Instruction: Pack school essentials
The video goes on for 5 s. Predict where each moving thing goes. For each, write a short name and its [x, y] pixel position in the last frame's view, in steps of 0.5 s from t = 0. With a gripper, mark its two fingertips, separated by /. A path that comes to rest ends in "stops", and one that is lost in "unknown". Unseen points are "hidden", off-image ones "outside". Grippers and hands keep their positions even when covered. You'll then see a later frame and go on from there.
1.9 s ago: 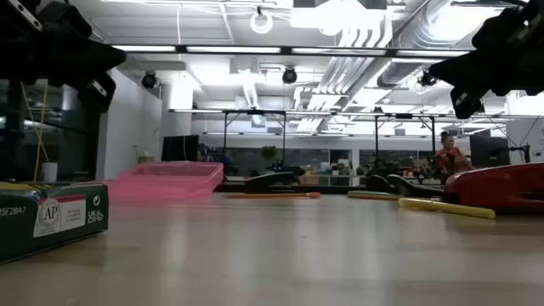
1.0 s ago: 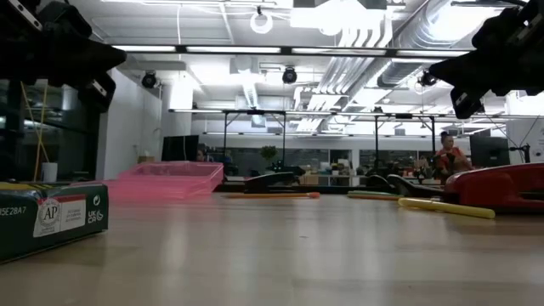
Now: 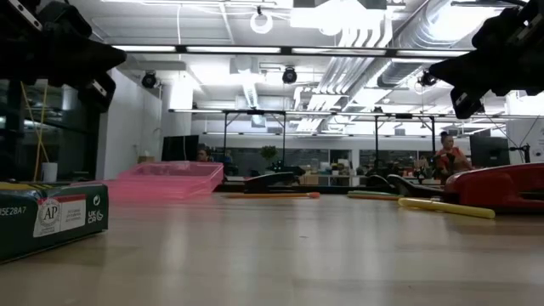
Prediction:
robot's left gripper: [124, 58]/[123, 58] [123, 58]/[123, 58] [123, 58]/[123, 58] [124, 58]/[123, 58] [123, 58]/[123, 58] [124, 58]/[123, 58] [123, 58]/[123, 58] [126, 18]/[126, 18] outside outside outside
robot's right gripper: [426, 74]/[426, 75] [426, 75]/[426, 75] [426, 74]/[426, 75] [426, 75]/[426, 75] [426, 74]/[426, 75] [426, 74]/[426, 74] outside [386, 25]/[386, 25] [368, 1]/[368, 1] [369, 63]/[369, 63] [391, 156]/[398, 157]

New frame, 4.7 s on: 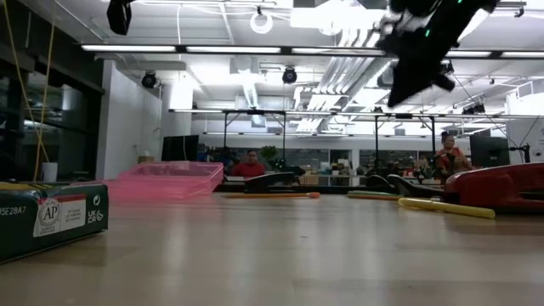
orange pencil: [388, 198] [388, 198] [388, 198] [389, 191] [391, 178] [331, 91] [283, 25] [274, 19] [252, 16] [222, 16] [191, 15]
robot's left gripper: outside [171, 11]/[171, 11] [173, 16]/[173, 16] [174, 15]/[174, 15] [185, 7]/[185, 7] [209, 10]/[208, 0] [248, 2]/outside [274, 1]/outside outside [254, 2]/[254, 2] outside
robot's right gripper: [389, 110]/[390, 111] [395, 176]/[404, 176] [395, 197]/[403, 196] [397, 198]/[401, 198] [391, 184]/[391, 184] [299, 58]/[299, 58] [283, 24]/[283, 24] [270, 17]/[270, 17] [270, 18]/[270, 18] [283, 18]/[284, 24] outside/[306, 9]

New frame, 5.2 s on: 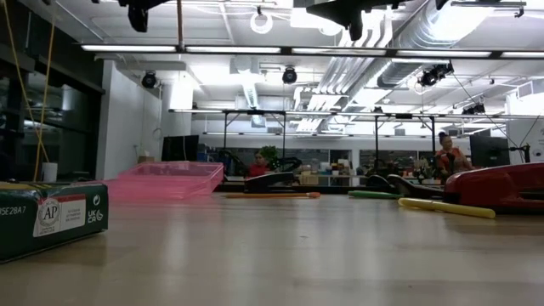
orange pencil: [179, 14] [168, 94] [174, 150] [175, 166] [172, 180] [171, 186] stops
robot's left gripper: outside [187, 92]/[187, 92] [188, 152]/[188, 152] [185, 171]/[185, 171] [178, 175]/[177, 176] [184, 160]/[179, 164] [226, 52]/[227, 42] outside outside stops
robot's right gripper: outside/[306, 10] outside/[306, 13] outside/[307, 17] [304, 0]/[307, 19] [304, 0]/[307, 19] [304, 0]/[307, 19] outside/[307, 13] outside/[307, 13] [331, 81]/[344, 88] [354, 166]/[367, 168] [360, 189]/[371, 188]

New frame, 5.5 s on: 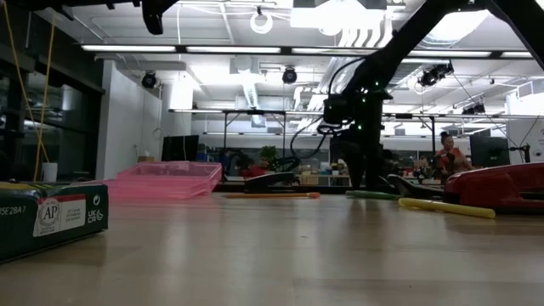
green-handled scissors: [371, 195] [371, 195] [371, 195] [371, 195] [355, 169] [316, 104] [276, 39] [267, 26] [267, 27] [254, 25] [223, 18]
robot's left gripper: outside outside outside outside outside outside [226, 28]/[226, 13] [264, 39]/[271, 22] [273, 43]/[283, 30] [274, 37]/[274, 36] [232, 27]/[233, 27]
robot's right gripper: [355, 186]/[367, 186] [353, 183]/[366, 183] [355, 191]/[368, 190] [359, 194]/[366, 193] [358, 198]/[364, 197] [300, 94]/[301, 95] [266, 20]/[267, 22] [275, 17]/[276, 19] [271, 4]/[272, 6] [273, 6]/[275, 8] outside/[318, 13]

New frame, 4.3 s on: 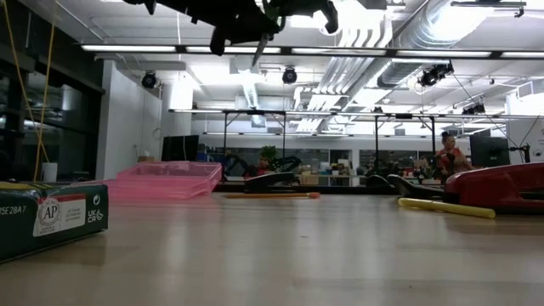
green-handled scissors: [267, 27] [236, 21] [205, 14] [186, 45] [184, 134] [181, 161] [178, 172] [176, 182] stops
translucent pink pencil case: [160, 181] [160, 181] [160, 181] [160, 181] [160, 181] [156, 181] [152, 180] [149, 179] stops
robot's left gripper: [273, 37]/[276, 33] [257, 44]/[258, 43] outside [204, 39]/[204, 39] [184, 150]/[185, 150] [174, 171]/[174, 171] [178, 169]/[177, 170] [181, 162]/[180, 164] [217, 53]/[219, 45] outside outside
robot's right gripper: [273, 6]/[274, 8] outside/[295, 8] outside/[313, 1] outside outside/[315, 4] outside/[313, 10] outside/[312, 12] outside/[312, 13] [318, 23]/[325, 38] [313, 11]/[316, 35] [299, 71]/[309, 84]

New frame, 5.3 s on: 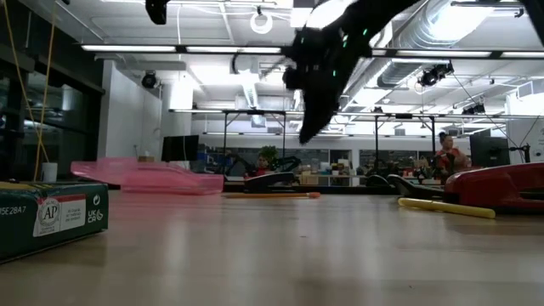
orange pencil with red eraser cap: [274, 196] [274, 196] [285, 195] [294, 165] [288, 92] [282, 19] [258, 8] [257, 6] [251, 8] [218, 7] [190, 7]
robot's left gripper: outside outside outside outside [217, 9]/outside [248, 17]/outside [262, 10]/outside [260, 5]/outside [259, 1]/outside [198, 4]/[198, 4] outside
robot's right gripper: [302, 138]/[303, 143] [314, 189]/[311, 188] [314, 197]/[314, 197] [337, 162]/[337, 163] [310, 71]/[310, 71] [290, 27]/[290, 27] [259, 27]/[259, 27] [260, 24]/[260, 24] [260, 24]/[261, 27] outside/[313, 12] outside

